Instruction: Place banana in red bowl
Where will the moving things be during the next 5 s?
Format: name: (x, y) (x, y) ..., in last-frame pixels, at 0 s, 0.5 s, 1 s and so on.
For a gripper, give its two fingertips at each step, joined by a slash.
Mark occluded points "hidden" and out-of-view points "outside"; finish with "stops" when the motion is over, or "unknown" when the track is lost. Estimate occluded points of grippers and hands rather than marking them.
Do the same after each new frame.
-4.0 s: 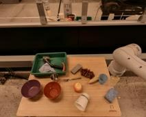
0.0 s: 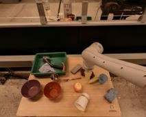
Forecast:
robot's right gripper: (87, 78)/(84, 63) (89, 77)/(88, 63) (90, 78)/(90, 65) (93, 81)/(94, 68) (96, 84)/(97, 71) (95, 84)/(95, 71) (95, 85)/(95, 72) (95, 86)/(95, 72) (95, 83)/(95, 75) (95, 79)/(95, 78) (95, 82)/(95, 76)

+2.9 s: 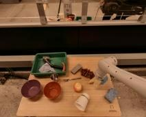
robot's right gripper: (95, 85)/(95, 72) (95, 86)/(95, 72) (95, 84)/(95, 74) (95, 80)/(95, 78) (95, 81)/(95, 77) (95, 85)/(95, 73) stops

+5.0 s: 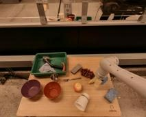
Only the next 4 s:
blue cup: (103, 79) (103, 79) (104, 80) (104, 81) (104, 81) (104, 81) (104, 81) (105, 82) (105, 82)
robot's right gripper: (95, 85)/(96, 73) (95, 85)/(96, 73) (95, 84)/(96, 74) (95, 83)/(96, 75) (95, 83)/(96, 74) (95, 86)/(95, 74) (94, 83)/(94, 77) (95, 80)/(95, 79) (94, 77)/(94, 76)

